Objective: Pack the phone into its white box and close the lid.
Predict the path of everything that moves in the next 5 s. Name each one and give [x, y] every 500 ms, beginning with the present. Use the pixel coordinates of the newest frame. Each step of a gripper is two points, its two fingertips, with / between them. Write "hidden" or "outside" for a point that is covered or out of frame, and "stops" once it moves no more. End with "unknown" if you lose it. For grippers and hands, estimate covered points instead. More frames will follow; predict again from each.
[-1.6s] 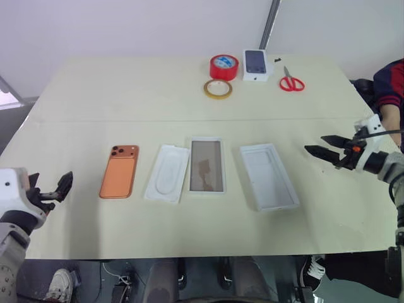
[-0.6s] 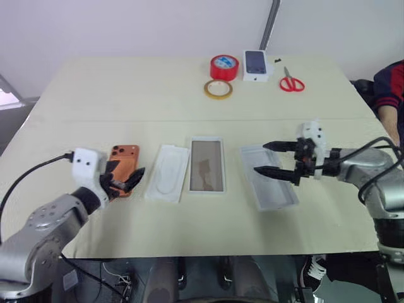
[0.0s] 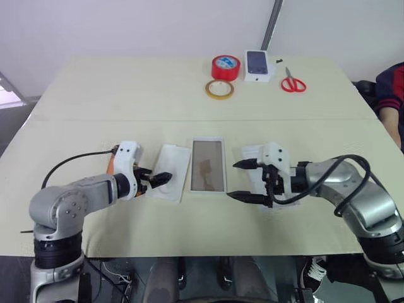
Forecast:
white moulded insert tray: [169, 172] [160, 163] [152, 155] [162, 150] [177, 151] [184, 157] [187, 163] stops
white box base with brown interior: [207, 165] [207, 165] [207, 165] [197, 168] [191, 167] [189, 167] stops
left gripper: [172, 175]/[152, 171] [157, 166]/[146, 165] [142, 157]/[140, 159] [152, 152]/[149, 154] [167, 153]/[164, 155] [179, 156]/[170, 159] [187, 158]/[170, 162] [175, 159]/[154, 158] [155, 177]/[133, 162] [154, 195]/[135, 175] [147, 190]/[128, 175]
right gripper: [227, 194]/[232, 165] [216, 193]/[223, 169] [205, 192]/[213, 172] [199, 196]/[207, 172] [206, 191]/[210, 162] [212, 183]/[218, 156] [212, 176]/[221, 150] [205, 163]/[210, 147] [188, 152]/[188, 148] [180, 151]/[181, 147] [173, 156]/[174, 152]

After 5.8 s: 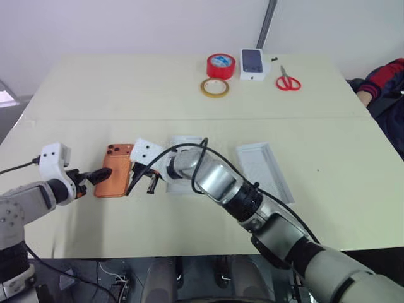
orange phone: [115, 170] [123, 170] [131, 169] [133, 165] [134, 164] [134, 164] [133, 163] [131, 160] [148, 159] [170, 159] [188, 159]
left gripper: [112, 170]/[97, 175] [128, 173]/[111, 177] [137, 173]/[121, 177] [139, 169]/[126, 174] [139, 167]/[129, 172] [139, 166]/[131, 171] [136, 166]/[130, 170] [130, 164]/[126, 168] [147, 163]/[143, 167] [169, 163]/[166, 167] [187, 163]/[184, 167]
right gripper: [132, 172]/[133, 168] [132, 177]/[133, 174] [135, 177]/[136, 173] [137, 177]/[138, 173] [138, 177]/[139, 173] [138, 177]/[138, 173] [142, 173]/[143, 169] [151, 167]/[151, 163] [176, 159]/[177, 156] [206, 150]/[207, 148] [229, 145]/[229, 143]

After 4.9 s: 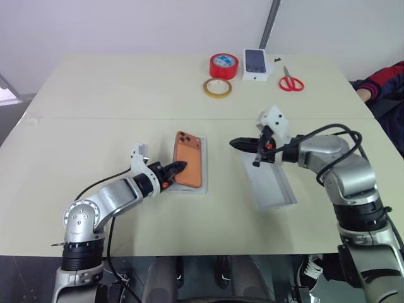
orange phone: [188, 159] [190, 161] [192, 163] [193, 164] [192, 164] [201, 166] [227, 172] [252, 177] stops
white moulded insert tray: [189, 165] [190, 165] [192, 165] [193, 165] [192, 165] [201, 167] [227, 172] [252, 178] stops
white box base with brown interior: [189, 165] [190, 165] [192, 165] [193, 165] [192, 165] [202, 168] [227, 173] [253, 179] stops
white box lid with orange phone picture: [268, 175] [269, 176] [270, 177] [271, 177] [271, 177] [276, 178] [290, 181] [304, 184] [304, 183] [301, 175] [293, 155]
left gripper: [187, 163]/[184, 167] [190, 162]/[183, 166] [195, 160]/[182, 164] [170, 154]/[162, 157] [165, 159]/[163, 161] [185, 168]/[183, 169] [209, 173]/[207, 175] [234, 179]/[232, 180] [228, 176]/[226, 177] [217, 172]/[215, 173] [209, 164]/[208, 166]
right gripper: [230, 143]/[230, 141] [229, 145]/[229, 143] [229, 145]/[229, 143] [228, 150]/[229, 148] [221, 160]/[222, 158] [222, 166]/[222, 164] [244, 172]/[245, 170] [266, 178]/[267, 175] [274, 175]/[275, 172] [277, 170]/[280, 165] [273, 151]/[277, 148]

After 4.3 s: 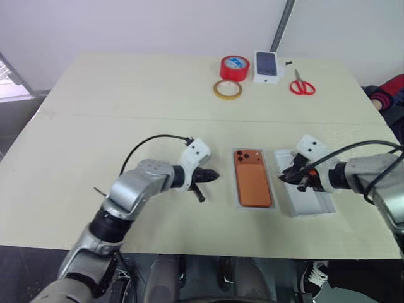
white box lid with orange phone picture: [304, 183] [296, 163] [289, 143] [253, 133] [212, 162] [229, 166] [236, 166] [232, 168] [237, 169] [251, 173] [254, 174]
left gripper: [220, 175]/[218, 176] [212, 167]/[211, 169] [205, 160]/[203, 162] [192, 151]/[190, 154] [192, 149]/[190, 151] [225, 160]/[223, 162] [235, 163]/[233, 166] [209, 153]/[207, 155] [218, 169]/[216, 172] [230, 176]/[228, 178] [231, 178]/[229, 180]
right gripper: [278, 178]/[282, 172] [275, 159]/[278, 155] [271, 140]/[275, 138] [240, 130]/[244, 130] [203, 152]/[208, 153] [237, 149]/[241, 150] [278, 153]/[280, 150] [266, 166]/[267, 160] [259, 169]/[260, 165] [270, 173]/[270, 169] [272, 175]/[272, 171]

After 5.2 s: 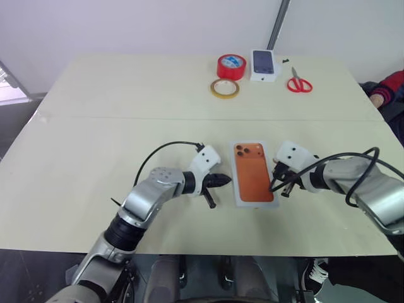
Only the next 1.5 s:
left gripper: [232, 179]/[230, 181] [233, 177]/[231, 179] [236, 172]/[234, 174] [239, 166]/[237, 168]
right gripper: [272, 175]/[273, 171] [273, 174]/[274, 171] [270, 180]/[271, 178] [264, 192]/[266, 190]

